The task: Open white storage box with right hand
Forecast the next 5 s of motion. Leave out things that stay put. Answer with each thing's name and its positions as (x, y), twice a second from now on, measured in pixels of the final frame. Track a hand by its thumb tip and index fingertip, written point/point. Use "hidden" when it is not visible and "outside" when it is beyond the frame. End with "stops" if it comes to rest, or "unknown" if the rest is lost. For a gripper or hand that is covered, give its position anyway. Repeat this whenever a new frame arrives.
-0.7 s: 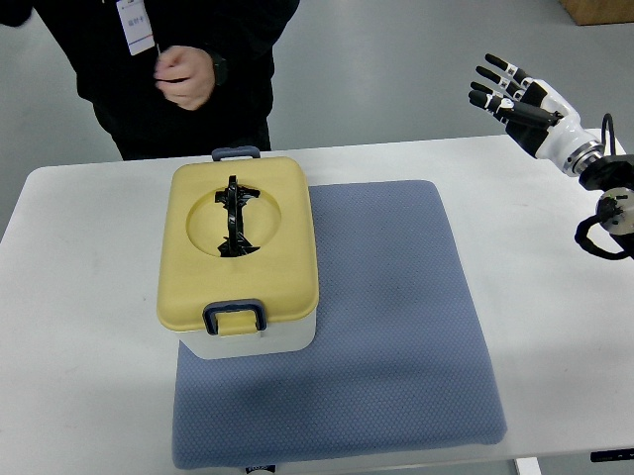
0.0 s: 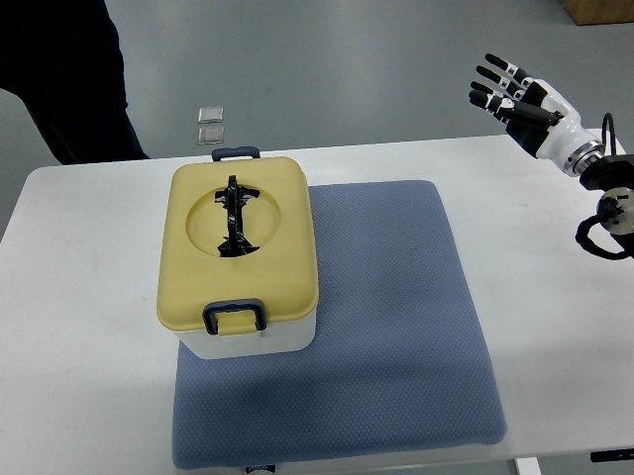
yellow box lid with black handle: (238, 242) (238, 242) (238, 242) (238, 242) (238, 242) (238, 242) (237, 242) (236, 241) (235, 238) (244, 203) (315, 157)
white and black robot hand: (473, 97)/(486, 57) (427, 121)/(424, 64) (381, 145)/(362, 71) (326, 171)/(288, 88) (283, 193)/(230, 112) (256, 209)/(197, 132) (237, 215)/(174, 138) (227, 213)/(164, 141) (230, 206)/(188, 174) (251, 171)/(217, 153) (325, 120)/(293, 99)

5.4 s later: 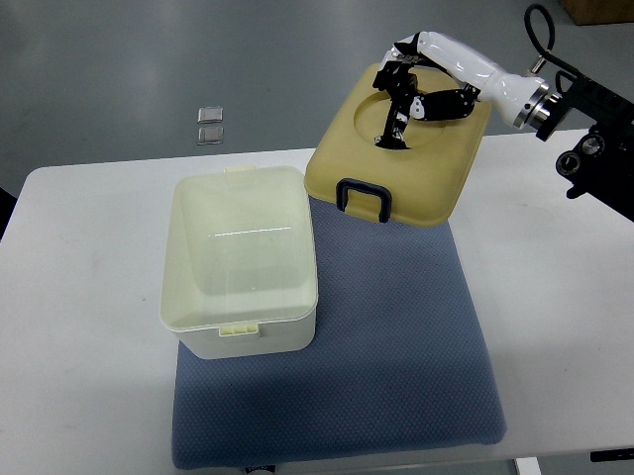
yellow box lid with black handle: (400, 142) (415, 174) (431, 206) (432, 232) (413, 246) (398, 260) (399, 271) (400, 283) stops
white and black robot hand: (406, 108)/(376, 86) (423, 142)/(396, 122) (440, 177)/(415, 158) (439, 206)/(413, 188) (408, 226)/(382, 208) (385, 245)/(354, 221) (387, 255)/(343, 203) (403, 268)/(361, 217) (433, 249)/(399, 198) (460, 210)/(440, 156) (460, 120)/(483, 63)

